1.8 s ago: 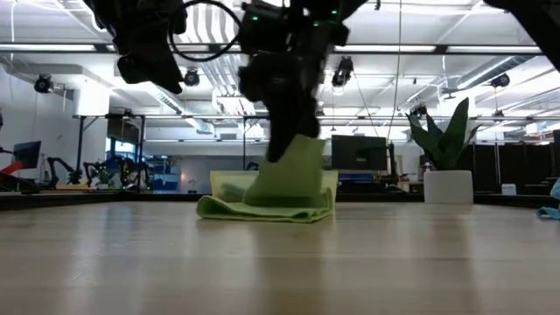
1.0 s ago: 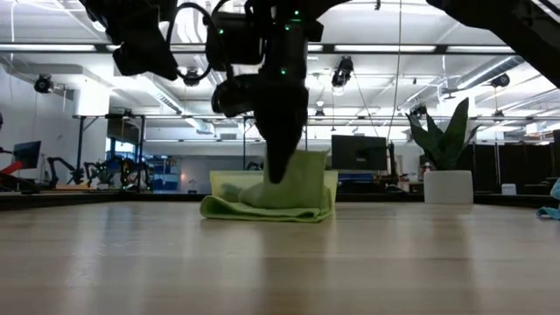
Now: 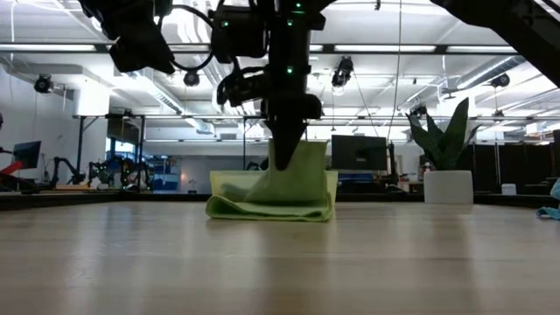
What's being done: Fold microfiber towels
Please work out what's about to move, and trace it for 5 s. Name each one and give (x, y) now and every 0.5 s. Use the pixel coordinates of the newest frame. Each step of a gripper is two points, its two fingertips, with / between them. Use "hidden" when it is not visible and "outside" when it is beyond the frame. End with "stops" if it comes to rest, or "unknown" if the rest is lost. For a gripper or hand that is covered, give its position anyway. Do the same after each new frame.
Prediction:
green microfiber towel: (277, 189) (276, 191) (288, 197) stops
robot's left gripper: (172, 72)/(172, 63) (172, 73)/(172, 63) (172, 73)/(173, 64) (173, 78)/(174, 70) (174, 79)/(175, 72) (196, 73)/(197, 65) (241, 76)/(241, 66) (249, 132)/(244, 124) (279, 152)/(277, 144) (281, 164)/(277, 156) (297, 176)/(292, 170)
robot's right gripper: (281, 170)/(281, 170) (271, 176)/(271, 176) (279, 192)/(279, 193) (280, 175)/(283, 181) (303, 158)/(303, 163) (290, 87)/(298, 93) (305, 35)/(313, 47) (331, 57)/(337, 67) (350, 115)/(354, 122) (353, 135)/(357, 142) (364, 120)/(368, 129)

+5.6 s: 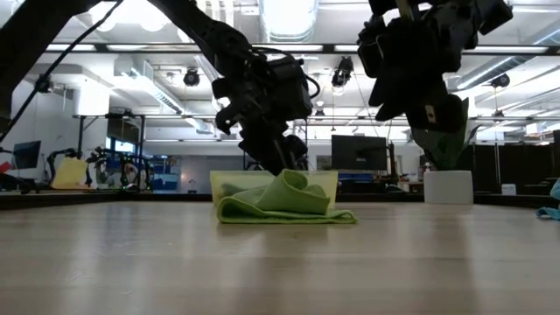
green microfiber towel: (285, 200) (284, 201) (284, 202) (281, 201) (275, 195) (261, 198) (250, 201) (248, 201) stops
robot's left gripper: (292, 181)/(285, 177) (289, 194)/(282, 191) (291, 193)/(284, 190) (277, 195)/(277, 195) (258, 153)/(258, 153) (217, 161)/(217, 161) (196, 164)/(195, 164) (173, 154)/(160, 137) (158, 132)/(146, 114) (109, 131)/(97, 112) (114, 138)/(101, 119)
robot's right gripper: (372, 111)/(377, 122) (373, 111)/(377, 121) (379, 115)/(383, 124) (374, 117)/(378, 126) (366, 120)/(371, 129) (365, 137)/(369, 144) (318, 159)/(326, 175) (300, 150)/(309, 165) (272, 169)/(275, 174) (264, 185)/(271, 194) (265, 178)/(274, 192)

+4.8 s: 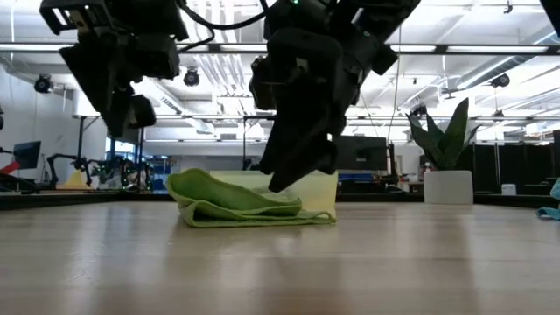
robot's left gripper: (114, 133)/(101, 114) (117, 137)/(105, 118) (116, 139)/(103, 120) (116, 139)/(102, 120) (115, 139)/(102, 120) (116, 139)/(101, 120) (119, 139)/(104, 120) (138, 136)/(126, 117) (144, 135)/(133, 116) stops
robot's right gripper: (265, 176)/(272, 192) (244, 167)/(254, 175) (242, 201)/(250, 203) (234, 190)/(235, 190) (238, 220)/(238, 220) (236, 194)/(239, 198) (262, 160)/(274, 174) (255, 177)/(273, 189) (321, 162)/(348, 181) (314, 174)/(348, 199) (286, 198)/(319, 220)

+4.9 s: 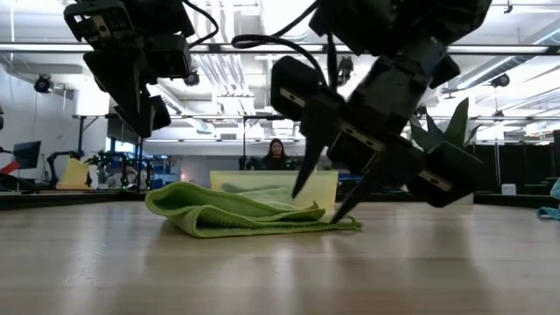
robot's right gripper: (295, 200)/(329, 222) (285, 204)/(314, 223) (297, 210)/(325, 227) (306, 205)/(333, 218) (307, 201)/(335, 213) (312, 205)/(339, 217) (304, 202)/(331, 214) (309, 206)/(334, 218) (312, 210)/(338, 221) (295, 201)/(317, 212) (303, 209)/(326, 220)

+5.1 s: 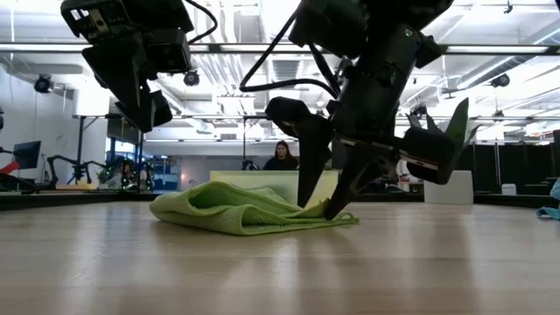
green microfiber towel: (247, 212) (243, 211) (239, 209) (234, 199) (233, 193) (232, 187) (235, 193) (245, 206) (253, 209) (257, 211) (262, 212)
robot's left gripper: (144, 129)/(133, 109) (144, 129)/(133, 109) (143, 129)/(133, 110) (142, 128)/(131, 108) (142, 128)/(131, 107) (142, 128)/(132, 107) (142, 128)/(132, 107) (142, 128)/(131, 108) (142, 128)/(131, 108) (139, 128)/(128, 107) (160, 120)/(150, 99)
robot's right gripper: (303, 209)/(325, 220) (307, 211)/(318, 216) (294, 198)/(294, 198) (269, 138)/(269, 138) (297, 151)/(297, 151) (258, 119)/(258, 119) (271, 138)/(271, 138) (305, 174)/(305, 174) (329, 196)/(331, 196) (345, 213)/(366, 218) (312, 144)/(331, 153)

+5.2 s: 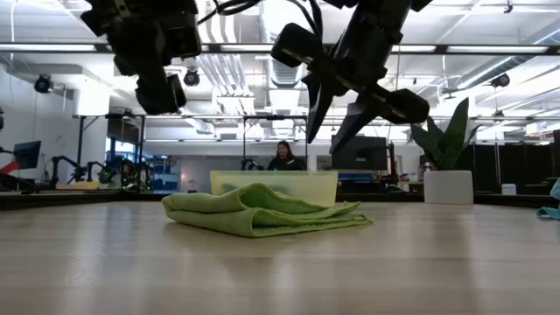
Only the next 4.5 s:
green microfiber towel: (263, 213) (263, 213) (263, 213) (263, 213) (263, 213) (263, 213) (271, 214) (282, 216) (283, 212) (259, 183)
robot's left gripper: (172, 110)/(163, 90) (170, 86)/(165, 72) (196, 76)/(201, 59) (215, 141)/(222, 122) (235, 194)/(240, 179) (234, 204)/(239, 189) (248, 218)/(253, 199) (255, 226)/(257, 220) (260, 202)/(260, 202) (250, 155)/(250, 155)
robot's right gripper: (311, 145)/(330, 154) (286, 130)/(303, 141) (283, 107)/(299, 118) (334, 36)/(346, 47) (374, 46)/(384, 56) (379, 50)/(390, 60) (382, 43)/(394, 55) (387, 37)/(397, 48) (394, 43)/(402, 52) (406, 50)/(411, 57)

